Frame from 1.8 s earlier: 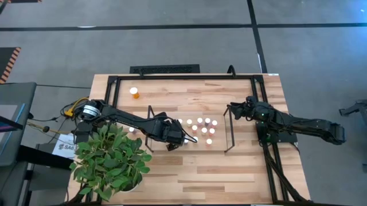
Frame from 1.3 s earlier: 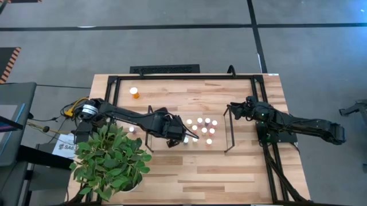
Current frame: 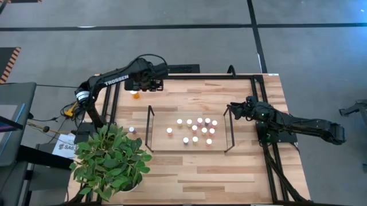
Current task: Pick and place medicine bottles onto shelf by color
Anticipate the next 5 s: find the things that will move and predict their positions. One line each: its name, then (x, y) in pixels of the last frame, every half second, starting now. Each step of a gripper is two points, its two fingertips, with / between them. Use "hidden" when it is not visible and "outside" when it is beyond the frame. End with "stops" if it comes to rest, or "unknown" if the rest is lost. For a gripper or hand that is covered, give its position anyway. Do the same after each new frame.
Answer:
orange pill bottle with white cap: (135, 93) (135, 93) (135, 93) (135, 93) (135, 93) (135, 93) (137, 92) (145, 90) (156, 90) (162, 97) hidden
robot's left gripper: (140, 89)/(148, 89) (132, 93)/(142, 91) (131, 96)/(139, 91) (127, 94)/(139, 87) (128, 95)/(139, 88) (130, 95)/(138, 90) (134, 93)/(139, 91) (140, 88)/(146, 87) (153, 89)/(159, 88) (160, 96)/(166, 97) (165, 102)/(170, 106)

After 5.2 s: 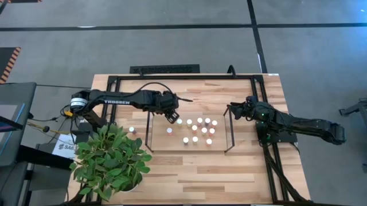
robot's left gripper: (167, 105)/(172, 109) (168, 113)/(172, 118) (168, 115)/(172, 120) (169, 117)/(172, 123) (171, 119)/(173, 125) (171, 119)/(173, 126) (170, 117)/(173, 127) (171, 104)/(176, 117) (161, 89)/(173, 96) (138, 91)/(151, 93) (133, 92)/(144, 92)

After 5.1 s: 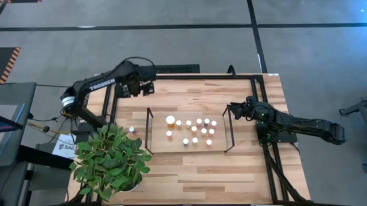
robot's left gripper: (131, 95)/(142, 94) (130, 118)/(140, 112) (125, 130)/(133, 123) (130, 132)/(138, 124) (131, 133)/(139, 127) (133, 133)/(139, 130) (134, 132)/(138, 130) (130, 130)/(137, 127) (130, 129)/(138, 126) (132, 129)/(137, 127) (133, 128)/(137, 126)

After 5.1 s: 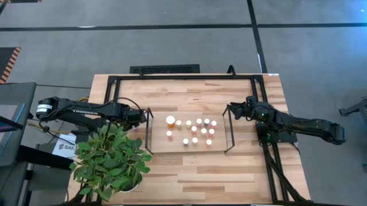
robot's left gripper: (133, 127)/(137, 126) (131, 107)/(134, 107) (141, 89)/(144, 89) (159, 98)/(163, 100) (167, 112)/(170, 114) (166, 123)/(170, 125) (166, 134)/(170, 136) (166, 139)/(168, 143) (164, 141)/(164, 146) (164, 144)/(164, 148) (164, 145)/(164, 150)

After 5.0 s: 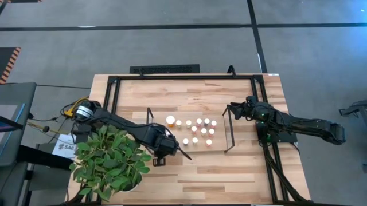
robot's left gripper: (164, 145)/(164, 150) (164, 143)/(164, 147) (165, 142)/(165, 146) (164, 142)/(164, 146) (164, 140)/(164, 146) (165, 140)/(165, 147) (163, 134)/(165, 144) (154, 115)/(159, 126) (133, 105)/(138, 114) (123, 97)/(128, 103) (117, 91)/(124, 97)

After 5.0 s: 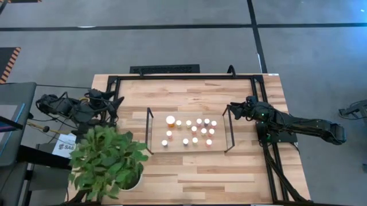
robot's left gripper: (117, 91)/(123, 96) (129, 99)/(133, 104) (133, 103)/(137, 110) stops
robot's right gripper: (226, 105)/(230, 103) (226, 105)/(230, 103) (226, 105)/(230, 103) (226, 105)/(230, 103) (226, 105)/(230, 103) (227, 105)/(230, 102) (227, 103)/(231, 100) (239, 90)/(243, 85) (238, 90)/(242, 86) (236, 93)/(240, 89) (236, 93)/(240, 89)

